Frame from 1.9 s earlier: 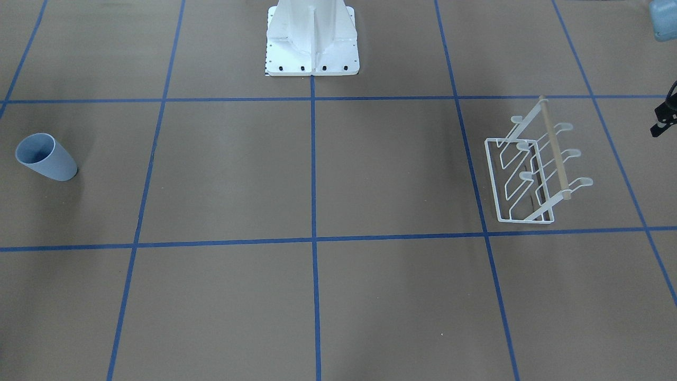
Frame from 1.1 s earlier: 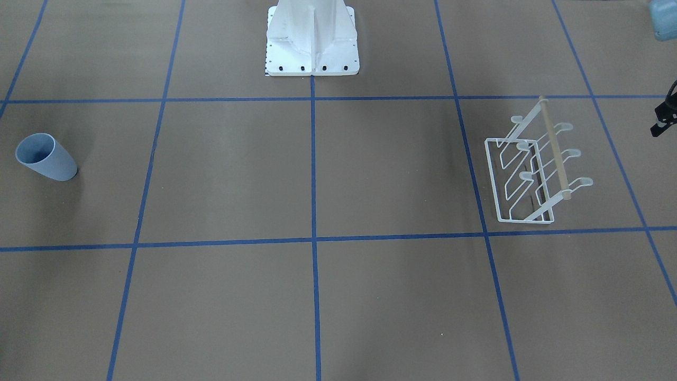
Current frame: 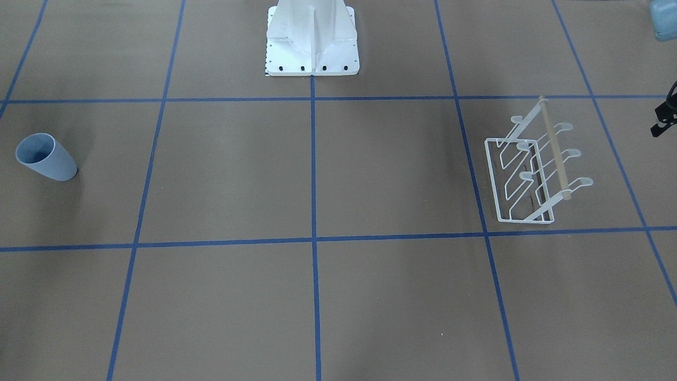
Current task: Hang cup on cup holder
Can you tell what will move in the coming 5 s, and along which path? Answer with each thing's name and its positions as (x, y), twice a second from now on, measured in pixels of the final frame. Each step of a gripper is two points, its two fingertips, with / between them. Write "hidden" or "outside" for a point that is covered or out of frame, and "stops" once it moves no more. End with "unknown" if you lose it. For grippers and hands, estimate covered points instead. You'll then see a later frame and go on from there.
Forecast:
light blue cup: (48, 158) (48, 158) (48, 158) (48, 158) (48, 158) (48, 155) (49, 153) (53, 149) (82, 136) (112, 123) (124, 122)
robot's left gripper: outside/(655, 134) outside/(654, 133) outside/(653, 133) outside/(653, 134) outside/(652, 134) outside/(652, 134) outside/(652, 135) outside/(645, 141) (617, 172)/(574, 160) (519, 170)/(482, 154) (459, 161)/(426, 144)
robot's right gripper: outside outside (13, 144)/outside (27, 143)/outside (33, 152)/outside (29, 157)/(9, 164) (23, 154)/(21, 154) (29, 154)/(27, 155) (63, 152)/(62, 152) (90, 134)/(89, 135) (100, 128)/(99, 130)

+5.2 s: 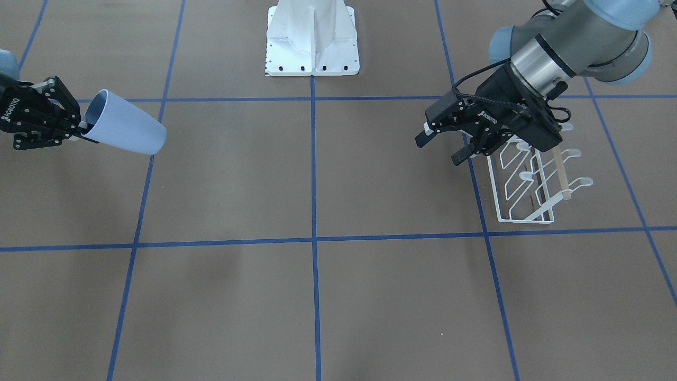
light blue cup: (125, 124) (180, 108) (235, 91) (280, 75) (303, 62) (309, 54) (307, 49) (302, 44) (301, 42) (302, 43) (308, 46)
robot's left gripper: (452, 161)/(419, 144) (449, 160)/(416, 144) (447, 159)/(414, 143) (412, 145)/(387, 126) (362, 110)/(348, 85) (344, 88)/(340, 60) (341, 83)/(340, 53) (336, 70)/(341, 41) (330, 65)/(336, 36) (326, 62)/(331, 32) (320, 56)/(323, 31)
robot's right gripper: (99, 134)/(98, 136) (137, 120)/(136, 122) (224, 102)/(223, 104) (266, 86)/(265, 87) (287, 72)/(286, 74) (294, 65)/(293, 67) (297, 55)/(297, 57) stops

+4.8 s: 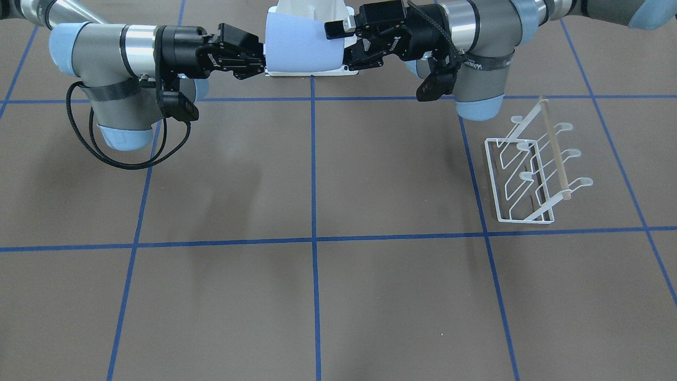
light blue cup: (304, 43) (316, 52) (327, 60) (375, 93) (455, 148) (533, 201) (546, 200) (560, 199) (574, 198) (559, 186) (546, 178)
robot's left gripper: (323, 59)/(328, 31) (317, 54)/(318, 33) (322, 55)/(326, 33) (386, 99)/(393, 76) (492, 159)/(480, 139) (565, 196)/(542, 184) (602, 197)/(568, 189) (606, 190)/(571, 184) (599, 186)/(562, 183) (586, 166)/(548, 165) (567, 167)/(531, 166)
robot's right gripper: (294, 54)/(294, 55) (294, 50)/(296, 63) (263, 46)/(272, 74) (186, 79)/(198, 111) (101, 154)/(98, 183) outside outside outside outside outside outside

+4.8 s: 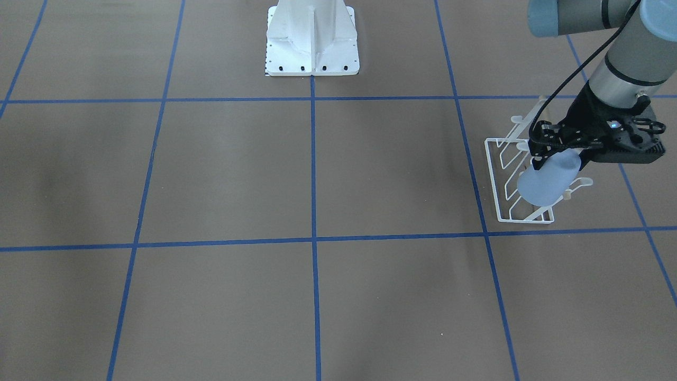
light blue cup: (549, 178) (539, 179) (536, 177) (534, 175) (531, 173) (524, 178) (516, 184) (513, 186) stops
robot's left gripper: (574, 167)/(537, 165) (558, 167)/(523, 165) (556, 165)/(521, 163) (554, 163)/(519, 161) (554, 162)/(520, 161) (551, 165)/(518, 164) (550, 167)/(514, 165) (613, 170)/(563, 161) outside/(644, 155) outside/(667, 160) outside/(669, 156)

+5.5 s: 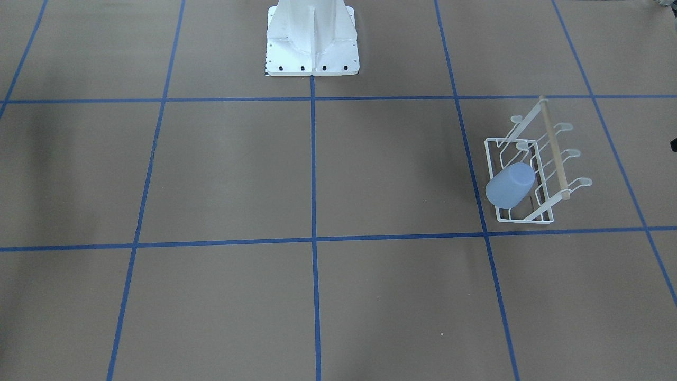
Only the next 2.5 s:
robot's left gripper: outside/(674, 149) outside outside outside outside/(675, 137) outside/(671, 134)

